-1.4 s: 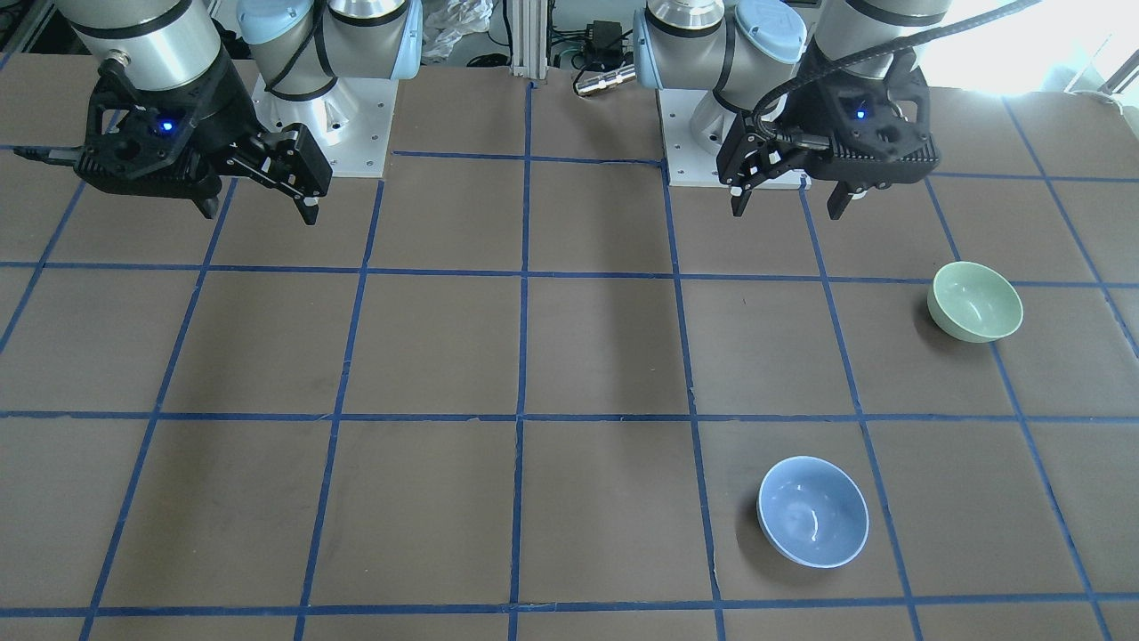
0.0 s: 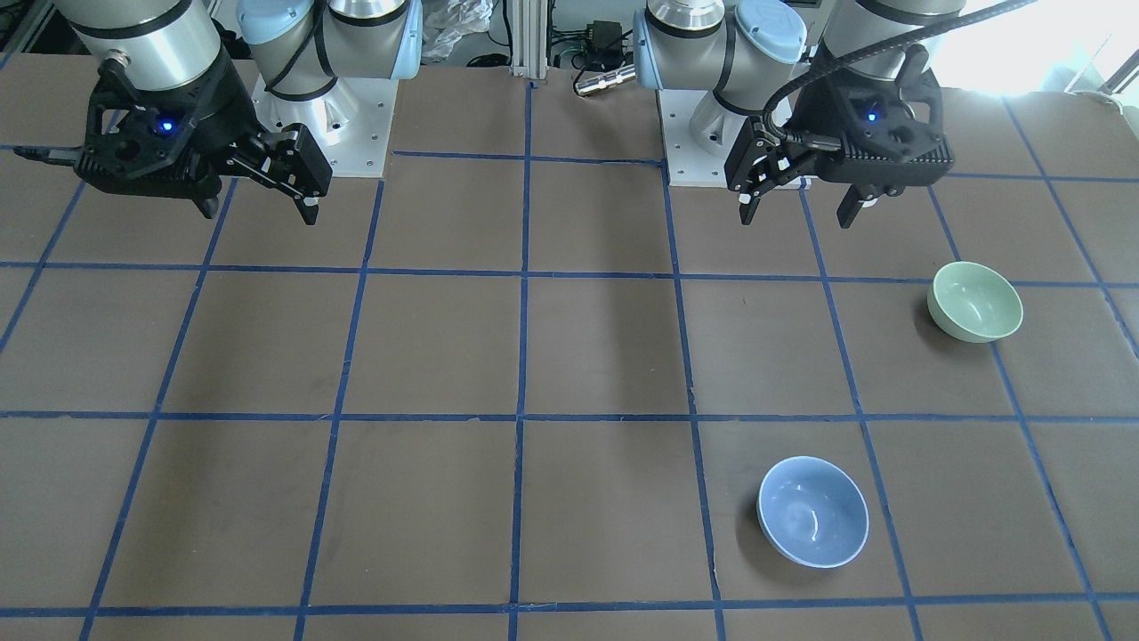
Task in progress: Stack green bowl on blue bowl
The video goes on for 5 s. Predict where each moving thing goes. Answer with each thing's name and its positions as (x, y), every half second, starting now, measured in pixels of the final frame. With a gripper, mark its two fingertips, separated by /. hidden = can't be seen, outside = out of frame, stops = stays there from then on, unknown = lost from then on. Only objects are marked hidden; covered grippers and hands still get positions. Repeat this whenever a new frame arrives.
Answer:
green bowl: (975, 303) (975, 303) (975, 303) (975, 303) (975, 303) (975, 303) (975, 303) (973, 306) (957, 333) (930, 381) (902, 429)
robot's left gripper: (845, 228)/(756, 226) (957, 248)/(873, 252) (1028, 253)/(957, 252) (1071, 262)/(1011, 259) (1075, 284)/(1020, 280) (1051, 302)/(1000, 296) (1031, 311)/(989, 306) (1006, 315)/(1001, 314) (1027, 326)/(1025, 326) (1034, 387)/(1032, 387) (955, 438)/(952, 438)

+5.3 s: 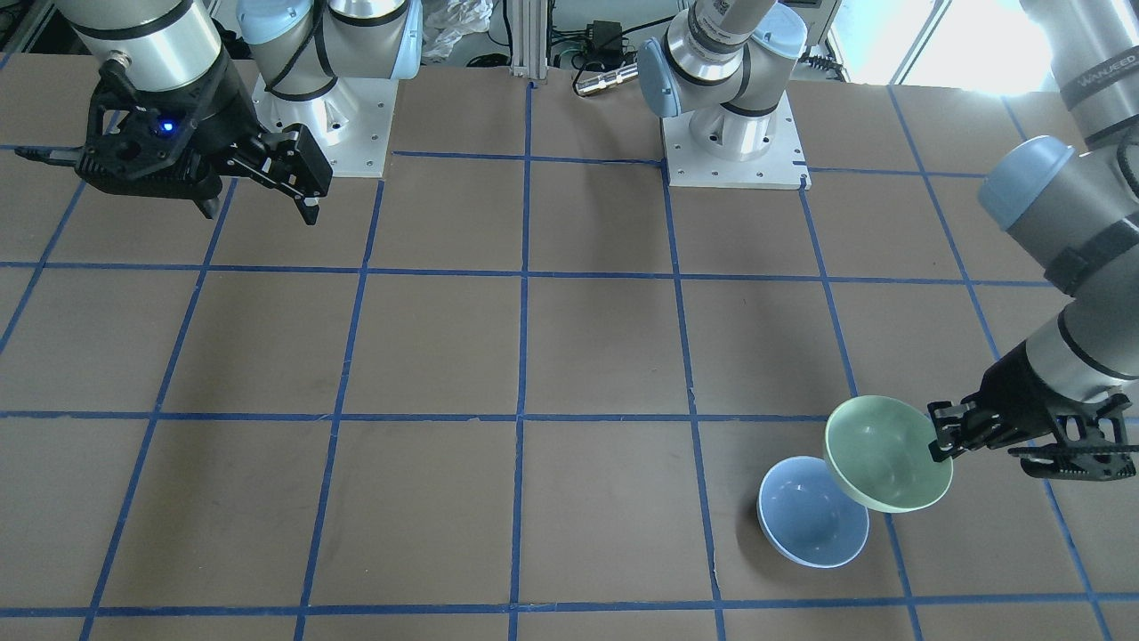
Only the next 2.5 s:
green bowl: (888, 454) (830, 496) (822, 505) stops
robot's left gripper: (925, 462)/(923, 461) (870, 493)/(868, 493) (872, 510)/(868, 510) (890, 497)/(847, 496) (856, 401)/(778, 396) (805, 271)/(720, 264)

